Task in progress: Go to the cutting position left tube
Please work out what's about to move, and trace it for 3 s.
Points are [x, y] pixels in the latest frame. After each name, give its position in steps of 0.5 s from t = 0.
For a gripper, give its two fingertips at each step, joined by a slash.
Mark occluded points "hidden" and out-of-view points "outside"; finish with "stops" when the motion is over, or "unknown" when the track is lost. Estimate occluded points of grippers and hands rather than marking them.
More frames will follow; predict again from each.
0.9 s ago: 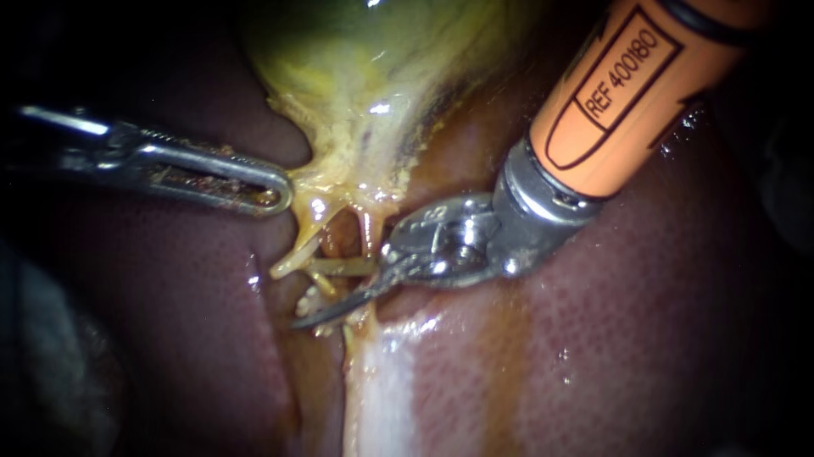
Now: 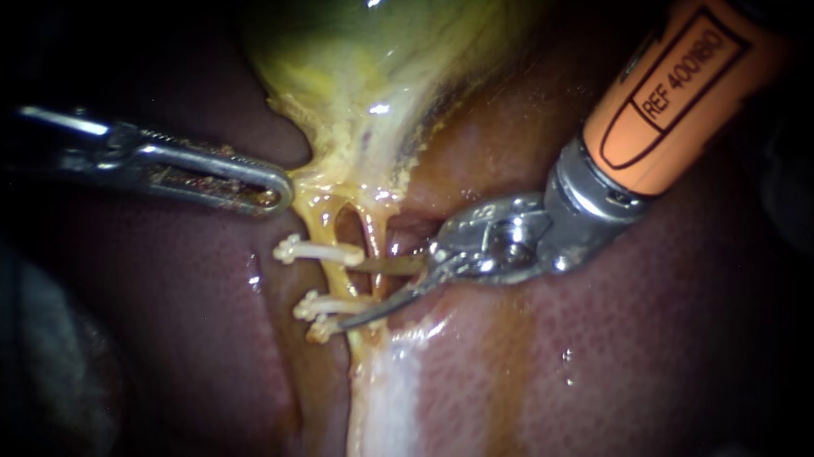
yellowish tube with white clips: [333, 274] [334, 275] [332, 274] [329, 274] [322, 274] [315, 274] [309, 274]
right gripper: [332, 331]/[347, 267] [354, 326]/[362, 267] [314, 316]/[347, 259] [271, 325]/[300, 263] [250, 324]/[272, 264] [230, 323]/[244, 265] [214, 322]/[221, 265]

